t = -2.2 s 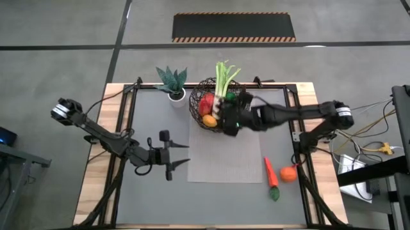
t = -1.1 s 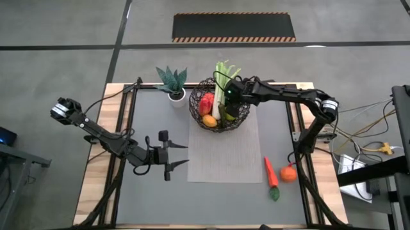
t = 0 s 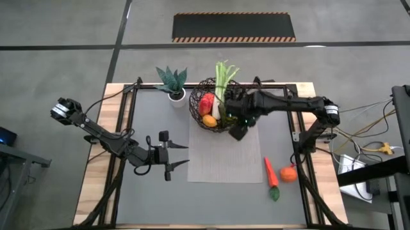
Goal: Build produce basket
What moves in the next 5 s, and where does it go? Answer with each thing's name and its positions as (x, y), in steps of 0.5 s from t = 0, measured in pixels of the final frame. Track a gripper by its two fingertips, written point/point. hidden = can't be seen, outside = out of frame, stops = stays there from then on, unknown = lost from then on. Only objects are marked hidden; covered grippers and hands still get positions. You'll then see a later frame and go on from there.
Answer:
carrot with green leaves: (272, 179) (272, 179) (272, 179) (270, 179) (274, 180) (271, 182) hidden (230, 144) (218, 146) (213, 148) (210, 150)
robot's left gripper: (188, 148)/(190, 159) (188, 149)/(189, 161) (188, 150)/(189, 161) (188, 150)/(188, 161) (188, 150)/(188, 161) (188, 150)/(188, 161) (188, 150)/(188, 161) (189, 152)/(189, 163) (195, 151)/(195, 160) (207, 151)/(207, 164) (213, 149)/(213, 162)
robot's right gripper: (241, 127)/(245, 122) (249, 154)/(253, 147) (262, 166)/(268, 159) (266, 168)/(273, 161) (264, 168)/(268, 164) (260, 167)/(260, 167) (250, 164)/(250, 164) (237, 165)/(237, 165) (218, 166)/(218, 166) (215, 167)/(215, 167) (214, 168)/(214, 168)

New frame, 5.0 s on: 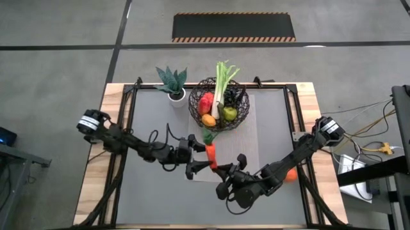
carrot with green leaves: (210, 150) (208, 149) (206, 148) (203, 148) (200, 148) (199, 148) (198, 148) (198, 148) (199, 148) (209, 119) (213, 105)
robot's left gripper: (213, 149)/(213, 162) (213, 151)/(213, 160) (213, 154)/(213, 157) (204, 149)/(205, 153) (204, 150)/(204, 155) (204, 151)/(204, 155) (204, 151)/(205, 155) (204, 150)/(205, 155) (204, 147)/(205, 158) (194, 140)/(194, 153) (191, 138)/(192, 151)
robot's right gripper: (214, 168)/(214, 168) (213, 168)/(213, 169) (215, 163)/(210, 167) (220, 159)/(217, 158) (212, 156)/(213, 151) (209, 154)/(211, 145) (199, 155)/(203, 141) (199, 150)/(200, 146) (199, 150)/(200, 146) (210, 125)/(212, 121) (212, 108)/(215, 106)

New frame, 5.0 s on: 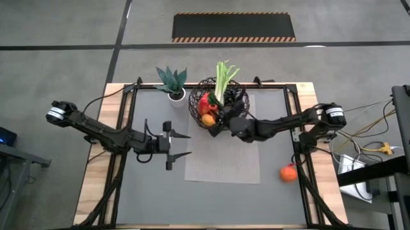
robot's left gripper: (191, 138)/(192, 151) (191, 138)/(191, 151) (191, 138)/(191, 151) (190, 138)/(191, 151) (197, 147)/(197, 160) (197, 147)/(197, 160) (197, 147)/(197, 160) (197, 147)/(197, 161) (197, 147)/(197, 161) (197, 147)/(197, 161) (193, 143)/(193, 157)
robot's right gripper: (212, 108)/(215, 106) (213, 109)/(215, 106) (211, 111)/(218, 104) (215, 117)/(222, 108) (235, 160)/(237, 152) (264, 179)/(270, 173) (285, 181)/(289, 172) (288, 183)/(289, 170) (289, 182)/(288, 170) (286, 180)/(285, 172) (240, 168)/(241, 159)

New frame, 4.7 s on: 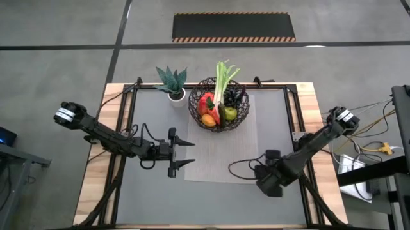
round orange fruit: hidden (223, 138) (225, 130) (227, 120) (224, 121) stops
robot's left gripper: (196, 146)/(196, 159) (191, 141)/(192, 156) (191, 142)/(191, 156) (191, 142)/(191, 156) (191, 142)/(191, 156) (183, 151)/(182, 165) (172, 158)/(171, 172) (167, 145)/(167, 155) (167, 145)/(166, 150) (168, 145)/(168, 146) (164, 142)/(164, 143)
robot's right gripper: (272, 181)/(271, 172) (230, 154)/(233, 145) (227, 121)/(232, 116) (227, 122)/(233, 119) (225, 124)/(233, 119) (228, 131)/(233, 123) (232, 170)/(229, 159) (234, 153)/(232, 141) (251, 140)/(251, 128) (259, 135)/(259, 124) (261, 128)/(263, 116)

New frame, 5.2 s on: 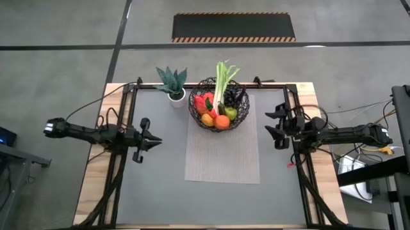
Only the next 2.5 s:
robot's left gripper: (164, 142)/(164, 143) (166, 143)/(166, 145) (168, 145)/(168, 146) (170, 147)/(170, 148) (171, 149)/(171, 150) (171, 152)/(171, 153)
robot's right gripper: (261, 126)/(261, 116) (256, 133)/(255, 124) (259, 141)/(258, 131) (258, 136)/(258, 126) stops

